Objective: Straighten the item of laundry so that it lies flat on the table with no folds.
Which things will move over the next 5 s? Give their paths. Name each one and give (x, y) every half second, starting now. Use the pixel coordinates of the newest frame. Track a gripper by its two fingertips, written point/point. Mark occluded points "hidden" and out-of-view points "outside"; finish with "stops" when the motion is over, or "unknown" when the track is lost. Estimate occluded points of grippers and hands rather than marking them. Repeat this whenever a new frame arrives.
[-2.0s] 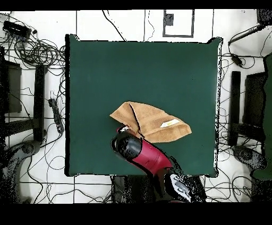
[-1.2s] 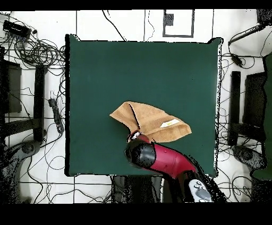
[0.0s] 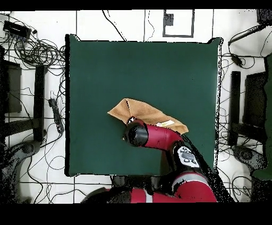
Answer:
tan towel: (146, 123) (145, 123) (145, 123) (145, 123) (145, 123) (145, 123) (146, 123) (147, 123) (148, 123) (150, 124) (155, 126)
gripper: (135, 120)/(142, 125) (134, 120)/(141, 125) (133, 111)/(139, 116) (130, 105)/(136, 110) (126, 106)/(132, 111) (126, 107)/(132, 111) (128, 107)/(135, 112) (140, 106)/(147, 111) (149, 110)/(149, 110) (151, 111)/(151, 111) (163, 110)/(163, 110)

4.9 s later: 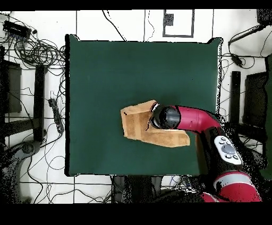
tan towel: (154, 126) (159, 126) (164, 122) (164, 121) (164, 120) (163, 118) (160, 116) stops
gripper: (161, 110)/(161, 110) (174, 103)/(174, 103) (170, 97)/(170, 97) (168, 92)/(168, 92) (168, 91)/(168, 91) (165, 89)/(172, 91) (163, 86)/(171, 89) (160, 89)/(168, 91) (155, 84)/(163, 86) (154, 72)/(162, 74) (155, 76)/(165, 77)

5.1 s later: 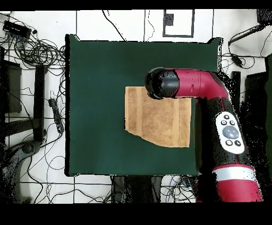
gripper: (156, 78)/(165, 80) (150, 97)/(158, 101) (141, 106)/(149, 111) (154, 98)/(161, 102) (162, 87)/(169, 92) (163, 84)/(170, 89) (165, 86)/(170, 92) (170, 91)/(170, 91) (170, 91)/(170, 91) (172, 90)/(172, 90) (172, 88)/(172, 88)

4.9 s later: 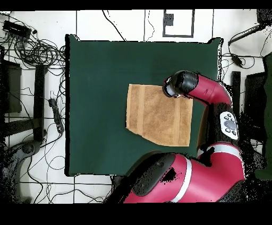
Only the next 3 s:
tan towel: (161, 114) (162, 112) (164, 111) (166, 108) (171, 102) (176, 96) (178, 93)
gripper: (172, 88)/(172, 88) (174, 86)/(174, 86) (177, 84)/(177, 84) (182, 84)/(182, 84) (191, 79)/(191, 79) (197, 74)/(197, 74) (200, 72)/(200, 72)

